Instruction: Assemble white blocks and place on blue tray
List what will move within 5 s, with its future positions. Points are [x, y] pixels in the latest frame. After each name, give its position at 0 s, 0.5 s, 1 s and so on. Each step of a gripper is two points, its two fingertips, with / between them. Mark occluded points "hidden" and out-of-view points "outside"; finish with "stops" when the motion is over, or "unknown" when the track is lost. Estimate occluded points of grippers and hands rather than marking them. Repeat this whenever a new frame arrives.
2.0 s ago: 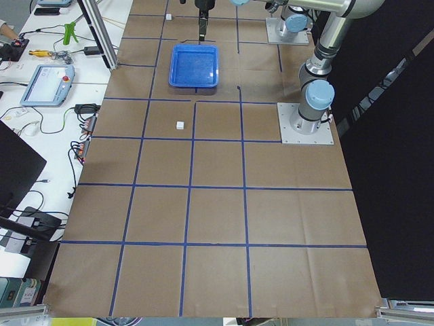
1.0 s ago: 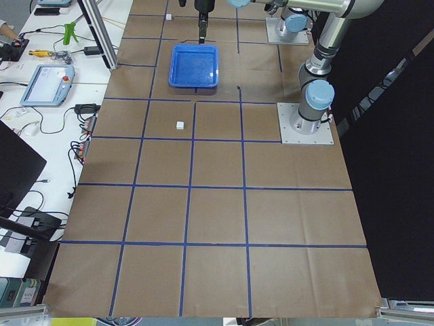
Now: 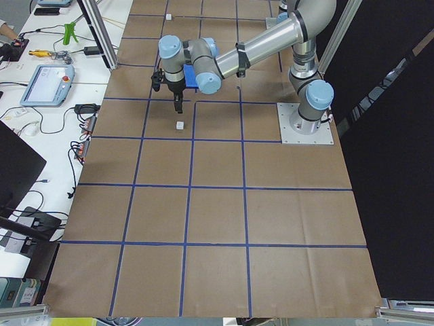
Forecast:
small white block: [180, 125] [180, 125] [180, 125] [179, 122] [177, 119] [181, 105] [188, 86] [195, 67] [197, 68] stops
robot's left gripper: [181, 111]/[182, 97] [174, 126]/[178, 113] [176, 130]/[181, 117] [178, 130]/[182, 119] [177, 125]/[179, 120] [173, 100]/[178, 97] [181, 70]/[187, 70] [193, 68]/[198, 68] [195, 70]/[201, 70] [193, 69]/[204, 69] [193, 58]/[208, 57]
robot's right gripper: outside outside outside outside [170, 9]/[157, 7] [174, 14]/[161, 13] [176, 15]/[163, 14] [177, 16]/[165, 16] [175, 18]/[169, 18] [174, 18]/[169, 17] [172, 11]/[167, 11]

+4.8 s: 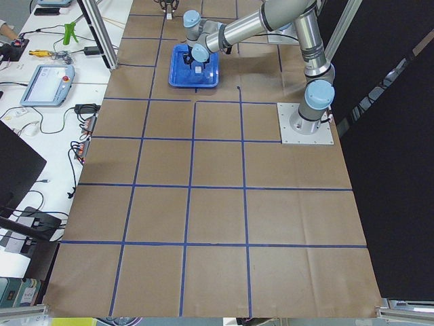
small white block: [169, 16] [172, 15] [174, 14] [179, 25] [185, 37] [190, 48] [196, 59] [198, 64] stops
robot's left gripper: [191, 63]/[207, 62] [196, 47]/[213, 44] [205, 38]/[223, 33] [204, 41]/[219, 33] [201, 42]/[205, 31] [206, 44]/[208, 31] [212, 44]/[213, 31] stops
robot's right gripper: [173, 14]/[167, 14] [175, 9]/[169, 9] [180, 18]/[174, 18] [187, 34]/[181, 34] [194, 56]/[188, 55] [200, 61]/[195, 61] [202, 64]/[196, 63] [202, 65]/[197, 65] stops

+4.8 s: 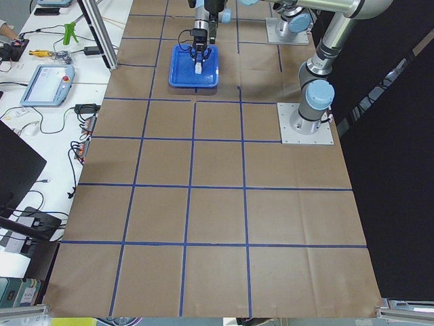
robot's right gripper: [202, 67]/[197, 66] [203, 67]/[197, 67] [203, 67]/[197, 67] [203, 67]/[197, 67] [204, 67]/[197, 67] [204, 67]/[197, 67] [202, 62]/[188, 60] [194, 49]/[182, 46] [192, 23]/[184, 17] outside outside

